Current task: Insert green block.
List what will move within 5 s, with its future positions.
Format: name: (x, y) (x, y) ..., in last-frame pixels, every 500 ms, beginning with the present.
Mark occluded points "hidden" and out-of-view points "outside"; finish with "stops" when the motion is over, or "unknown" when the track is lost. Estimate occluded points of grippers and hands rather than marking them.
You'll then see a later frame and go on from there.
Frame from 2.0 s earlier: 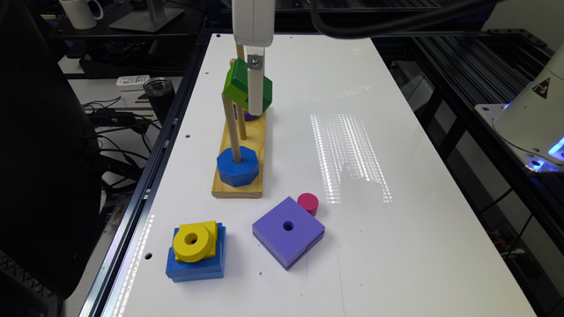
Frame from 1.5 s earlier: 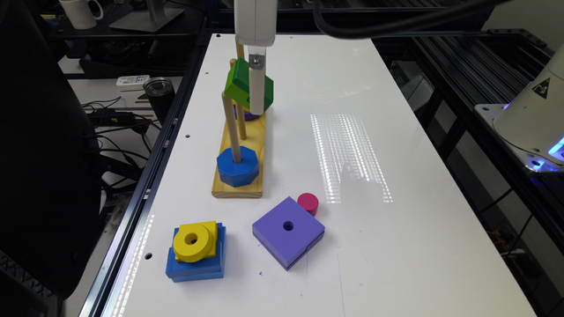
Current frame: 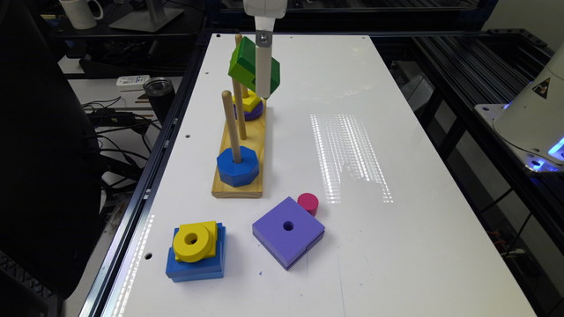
green block: (255, 67) (245, 66) (234, 64) (225, 67) (216, 69) (215, 70) (215, 70) (215, 70) (215, 70) (217, 73) (218, 75)
gripper: (268, 94) (261, 91) (249, 93) (246, 94) (235, 100) stops

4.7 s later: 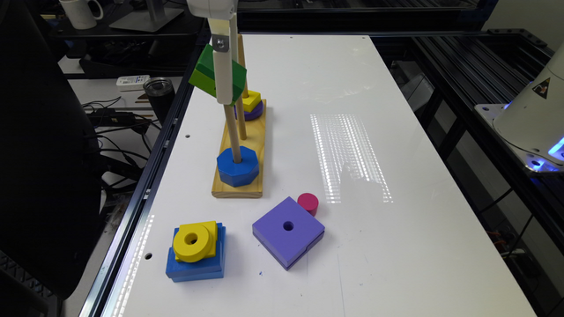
green block: (218, 75) (218, 75) (223, 82) (223, 82) (222, 81) (223, 87) (223, 90) (223, 92) (224, 94) (225, 96) (225, 101)
gripper: (236, 103) (236, 104) (237, 108) (237, 107) (236, 107) (236, 109) (236, 115) (236, 116) (237, 118) (237, 120) (238, 125)

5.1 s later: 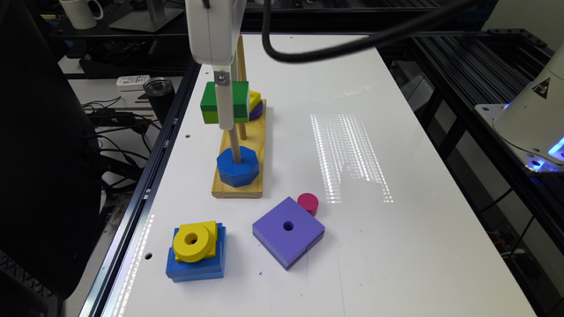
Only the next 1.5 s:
green block: (225, 102) (229, 119) (232, 137) (236, 154)

